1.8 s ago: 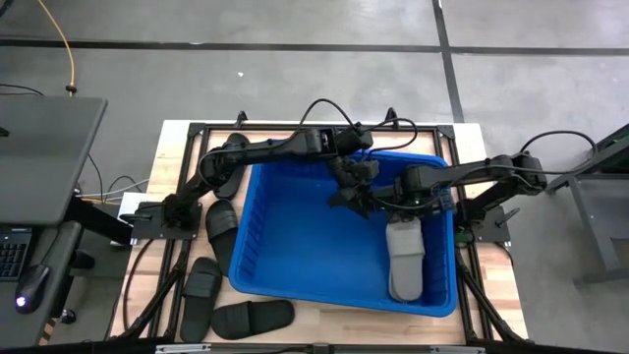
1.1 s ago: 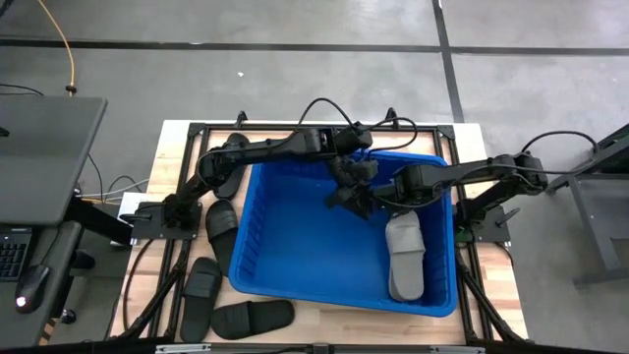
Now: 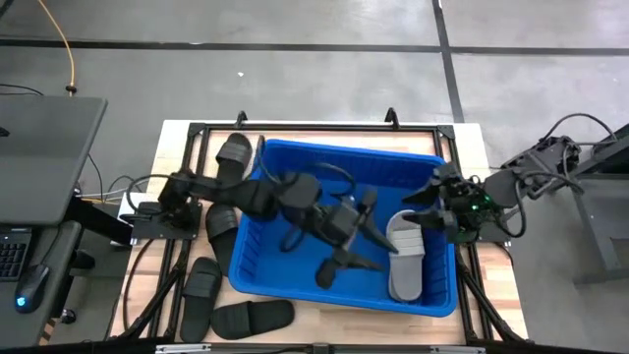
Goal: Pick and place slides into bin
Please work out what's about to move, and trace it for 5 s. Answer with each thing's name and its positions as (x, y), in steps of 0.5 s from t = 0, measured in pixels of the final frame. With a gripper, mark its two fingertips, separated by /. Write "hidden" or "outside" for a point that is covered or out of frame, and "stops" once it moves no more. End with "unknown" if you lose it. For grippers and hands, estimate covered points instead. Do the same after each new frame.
left gripper: (383, 268)/(398, 252) (376, 260)/(386, 243) (326, 207)/(347, 184) (318, 156)/(335, 135) (303, 110)/(316, 98) (285, 97)/(296, 84) (266, 84)/(277, 70) (250, 93)/(257, 80) (240, 124)/(248, 117) (235, 147)/(246, 140) (233, 162)/(244, 152)
right gripper: (402, 201)/(403, 217) (409, 198)/(410, 213) (429, 174)/(430, 187) (441, 181)/(442, 190) (441, 186)/(442, 191) (438, 183)/(439, 187) (435, 180)/(436, 184) (434, 175)/(435, 179) (434, 172)/(435, 176) stops

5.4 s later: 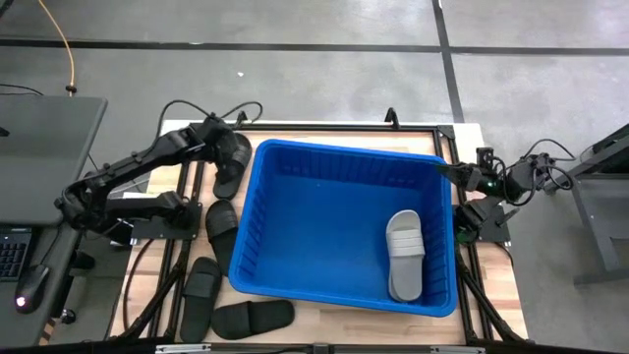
black slide with ribbed strap: (232, 166) (232, 166) (232, 166) (232, 165) (234, 166) (238, 162) (240, 157) (244, 144) (248, 129) (253, 114) (280, 139)
left gripper: (231, 168)/(243, 157) (229, 168)/(243, 159) (228, 167)/(243, 160) (230, 166)/(242, 161) (231, 164)/(239, 160) (235, 161)/(242, 157) (236, 155)/(243, 151) (239, 140)/(246, 135) (243, 122)/(249, 117) (248, 105)/(253, 99) (282, 128)/(286, 122)
right gripper: (435, 166)/(436, 170) (435, 165)/(436, 169) (434, 167)/(435, 171) (435, 166)/(436, 170) (436, 165)/(437, 169) (436, 165)/(437, 169) (436, 165)/(437, 169) (444, 158)/(441, 163) (453, 149)/(446, 155) (462, 141)/(450, 148) (439, 150)/(440, 162)

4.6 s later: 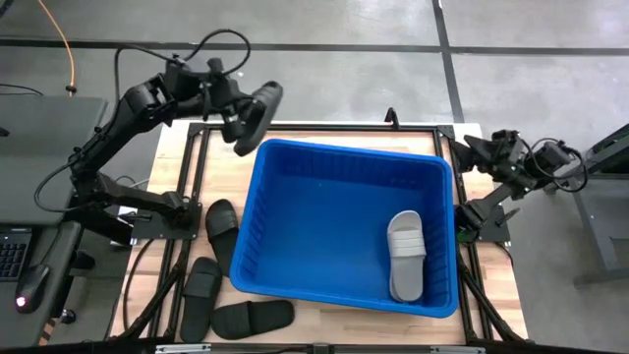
black slide with ribbed strap: (258, 119) (286, 144) (299, 175) (306, 170) (309, 169) (308, 177) (308, 186) (317, 191) (339, 196) (344, 199) (350, 220)
left gripper: (254, 109)/(258, 103) (289, 133)/(293, 127) (304, 163)/(307, 157) (308, 164)/(311, 159) (309, 168)/(313, 162) (308, 177)/(312, 170) (309, 185)/(312, 178) (306, 189)/(310, 178) (299, 193)/(305, 174) (286, 176)/(292, 159) (279, 155)/(285, 142)
right gripper: (463, 137)/(450, 144) (432, 153)/(437, 167) (419, 161)/(424, 177) (397, 155)/(402, 170) (373, 157)/(379, 170) (352, 161)/(358, 174) (341, 156)/(346, 167) (340, 158)/(345, 167) (353, 161)/(356, 168) (356, 165)/(359, 171) (357, 183)/(361, 189)

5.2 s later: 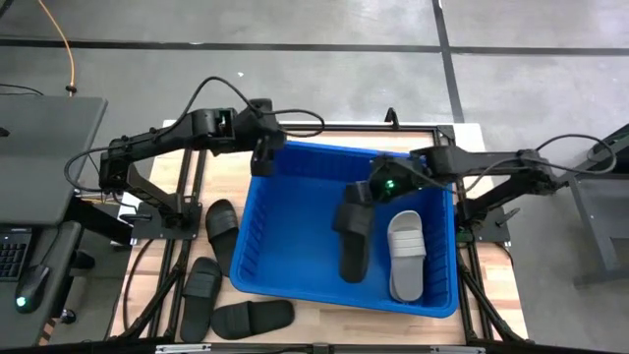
black slide with ribbed strap: (355, 233) (355, 236) (355, 239) (359, 243) (368, 247) stops
left gripper: (279, 149)/(285, 137) (278, 151)/(285, 138) (278, 152)/(284, 139) (277, 152)/(284, 140) (277, 153)/(285, 142) (277, 156)/(286, 144) (277, 164)/(284, 149) (281, 162)/(290, 147) (268, 169)/(274, 155) (229, 199)/(239, 186) (222, 243)/(235, 221)
right gripper: (358, 194)/(363, 200) (354, 201)/(359, 206) (349, 208)/(356, 212) (349, 214)/(356, 217) (356, 219)/(369, 218) (357, 223)/(379, 218) (355, 225)/(379, 220) (356, 209)/(378, 218) (403, 157)/(407, 168) (409, 185)/(416, 199) (432, 175)/(440, 190)

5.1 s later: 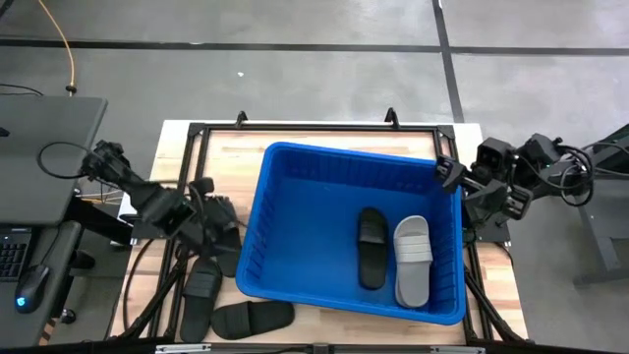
black slide with smooth strap: (225, 238) (225, 238) (225, 238) (225, 238) (225, 238) (225, 238) (225, 238) (222, 239) (216, 241) (211, 253) (206, 267)
left gripper: (220, 252)/(234, 228) (210, 265)/(229, 243) (209, 260)/(229, 241) (211, 257)/(231, 242) (212, 256)/(232, 243) (214, 255)/(233, 243) (220, 252)/(231, 244) (219, 251)/(227, 246) (213, 253)/(221, 247) (207, 258)/(215, 254) (200, 266)/(208, 261)
right gripper: (436, 173)/(445, 189) (433, 175)/(440, 192) (431, 175)/(437, 191) (418, 185)/(435, 197) (410, 186)/(426, 197) (402, 189)/(415, 199) (396, 188)/(407, 196) (394, 182)/(403, 190) (393, 178)/(399, 186) (391, 179)/(396, 187) (389, 181)/(393, 190)

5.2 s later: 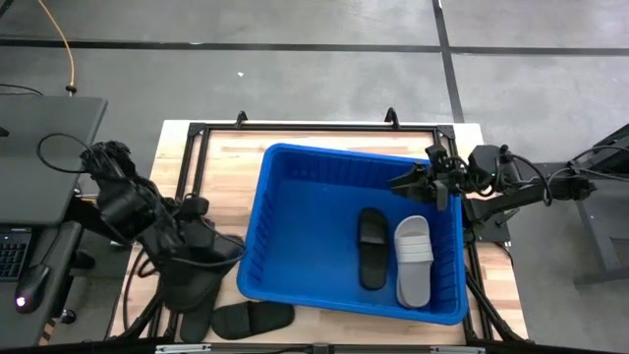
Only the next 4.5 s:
black slide with smooth strap: (203, 272) (220, 244) (269, 221) (324, 202) (351, 211) (362, 229) (363, 231) (365, 233) (374, 237) (382, 240)
left gripper: (198, 268)/(205, 264) (215, 232)/(222, 226) (265, 210)/(270, 204) (321, 194)/(325, 187) (351, 204)/(355, 197) (365, 225)/(369, 218) (366, 228)/(370, 221) (368, 231)/(371, 224) (375, 233)/(379, 226) (382, 236)/(386, 227)
right gripper: (388, 182)/(392, 191) (388, 179)/(392, 187) (413, 176)/(419, 188) (442, 173)/(451, 189) (454, 175)/(464, 190) (455, 178)/(466, 192) (452, 181)/(463, 194) (449, 183)/(460, 197) (446, 184)/(456, 198) (443, 186)/(453, 198)

